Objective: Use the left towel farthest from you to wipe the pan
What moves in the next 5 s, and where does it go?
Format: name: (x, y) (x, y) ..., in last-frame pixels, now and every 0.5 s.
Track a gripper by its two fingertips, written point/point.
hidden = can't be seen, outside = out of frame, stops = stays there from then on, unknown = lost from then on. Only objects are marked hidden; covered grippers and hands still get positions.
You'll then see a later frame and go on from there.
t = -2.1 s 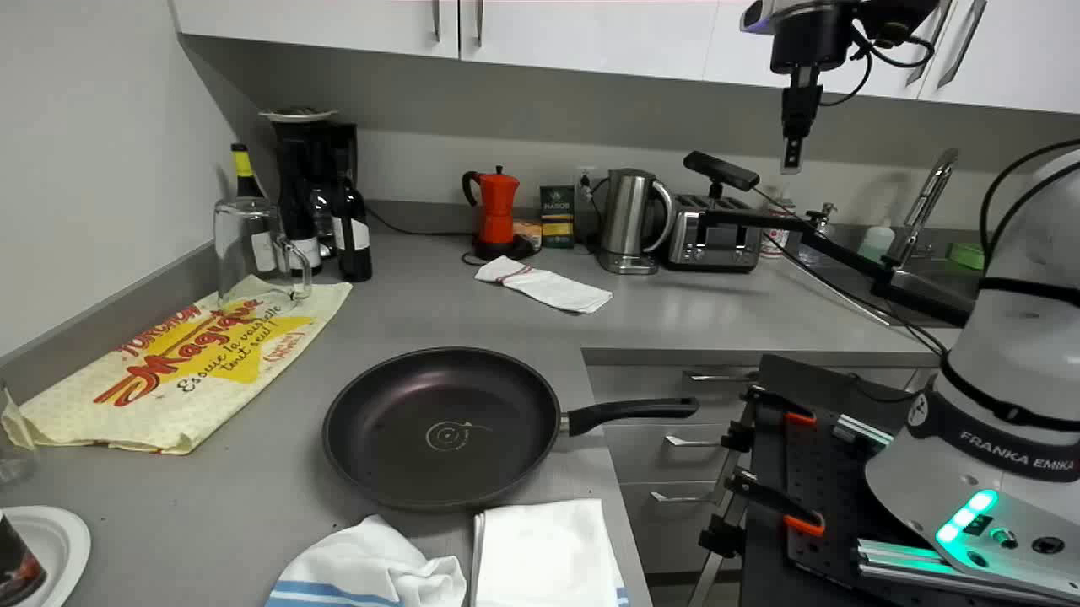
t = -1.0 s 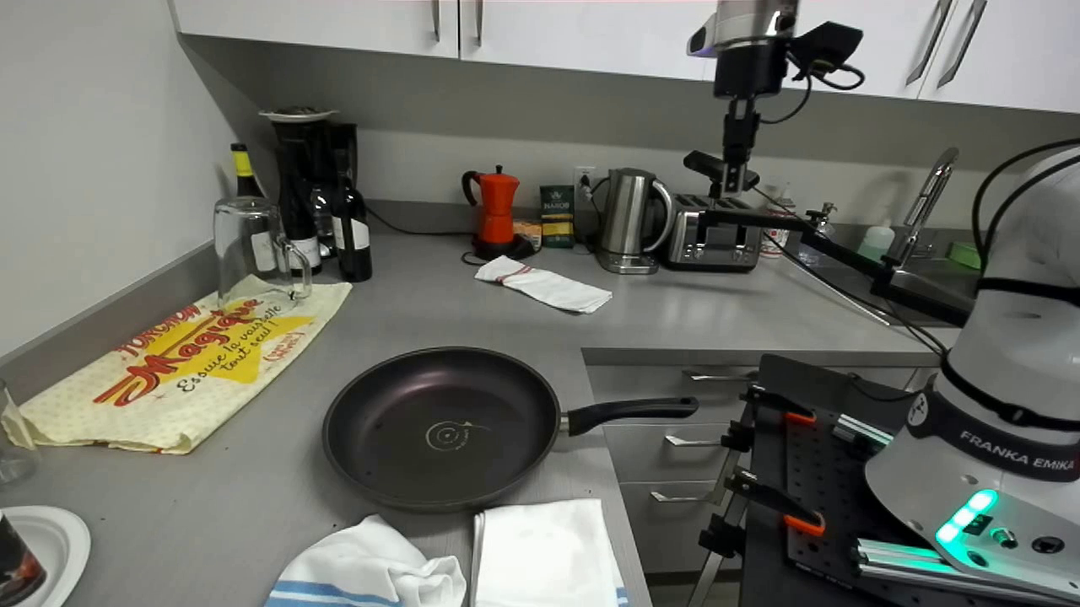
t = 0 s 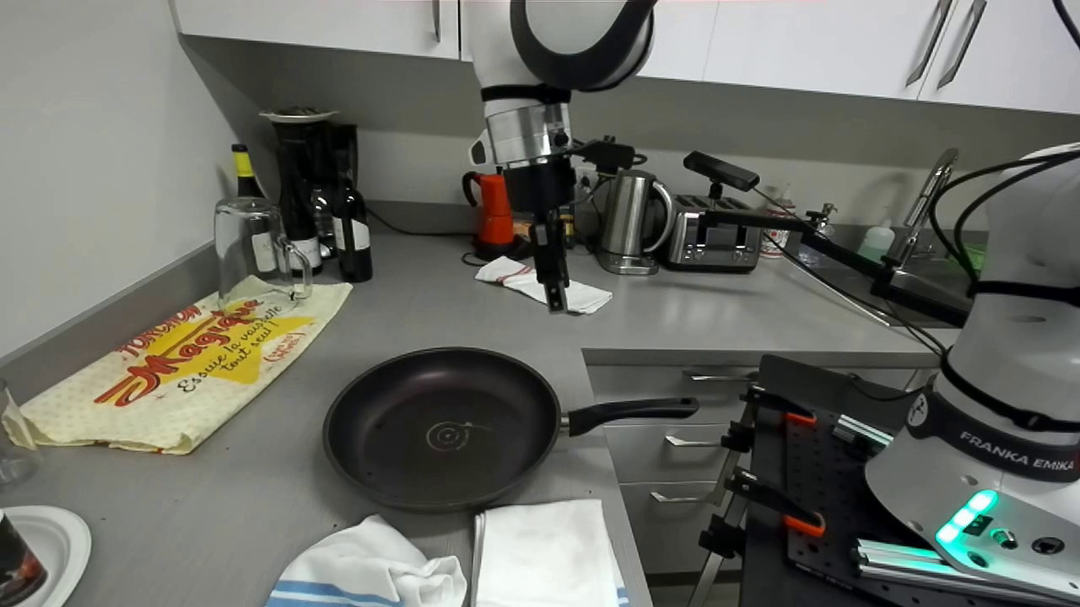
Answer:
gripper: (562, 287)/(559, 312) (505, 320)/(495, 346) (450, 352)/(426, 378) (416, 414)/(382, 456) (398, 483)/(361, 540) (419, 540)/outside (434, 566)/outside (430, 556)/outside (430, 544)/outside (420, 557)/outside (416, 572)/(413, 582)

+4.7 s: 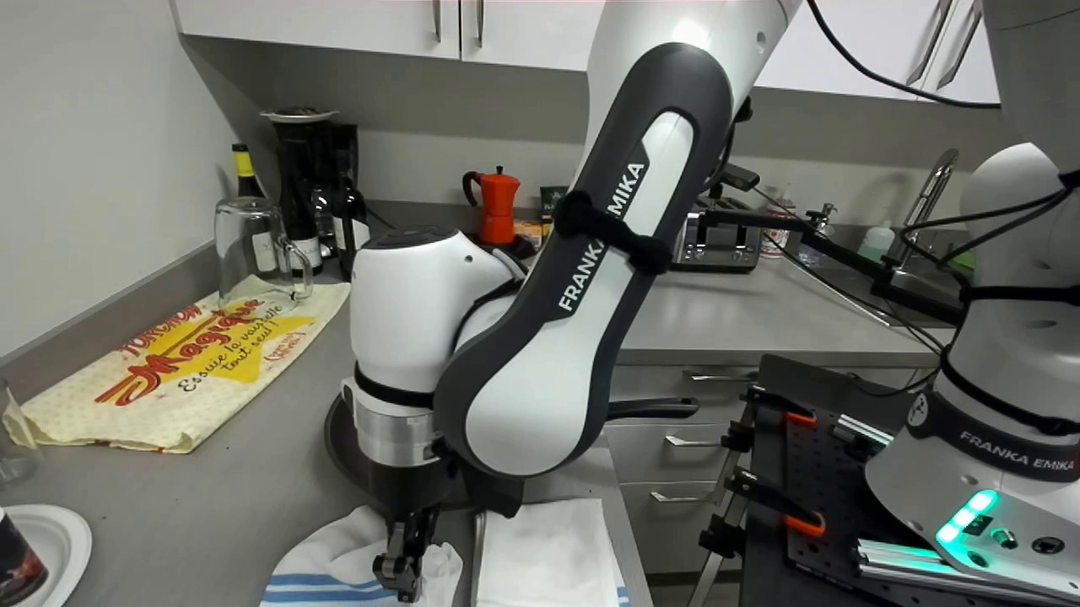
white towel with blue stripes: (359, 583) (356, 577) (351, 503) (409, 346) (462, 311) (473, 332) (483, 354) (484, 369) (479, 380) (476, 389) (469, 393)
gripper: (420, 562)/(408, 597) (412, 572)/(409, 582) (399, 502)/(396, 511) (446, 304)/(444, 309) (497, 284)/(495, 288) (502, 311)/(500, 315) (511, 327)/(509, 331) (514, 350)/(513, 355) (506, 362)/(505, 367) (508, 378)/(507, 384) (501, 384)/(500, 389)

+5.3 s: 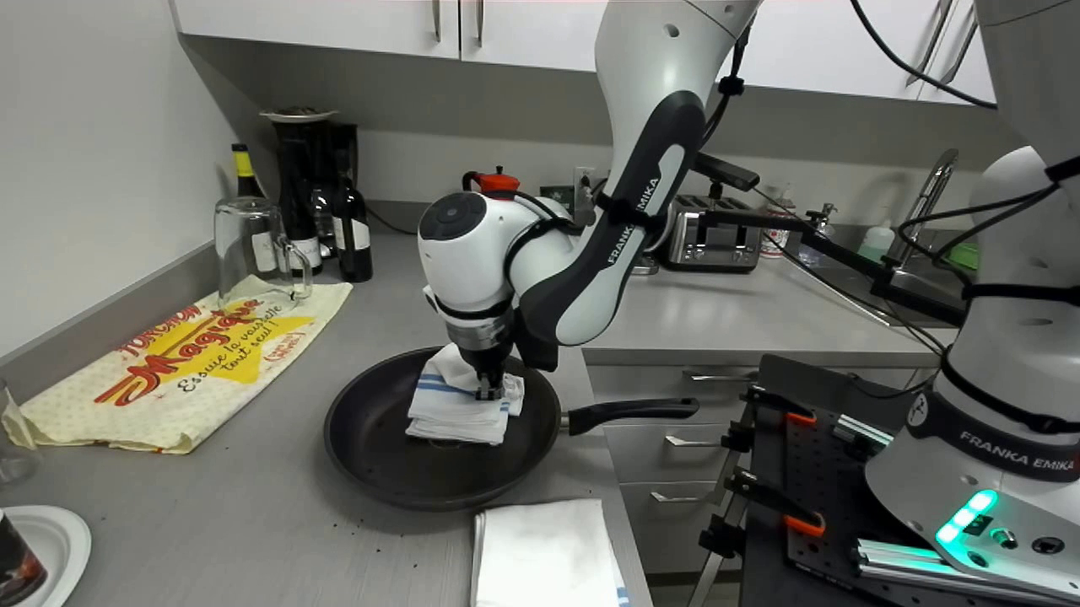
white towel with blue stripes: (464, 396) (438, 426) (422, 449) (433, 459) (442, 470) (428, 492) (403, 547) (356, 594) (363, 583) (373, 575) (381, 573)
gripper: (497, 389)/(496, 394) (478, 418)/(476, 424) (463, 450)/(460, 456) (478, 465)/(475, 470) (489, 453)/(486, 457) (461, 462)/(459, 467) (436, 532)/(436, 541) (403, 572)/(403, 583) (403, 552)/(403, 563) (443, 521)/(445, 573) (475, 480)/(494, 558)

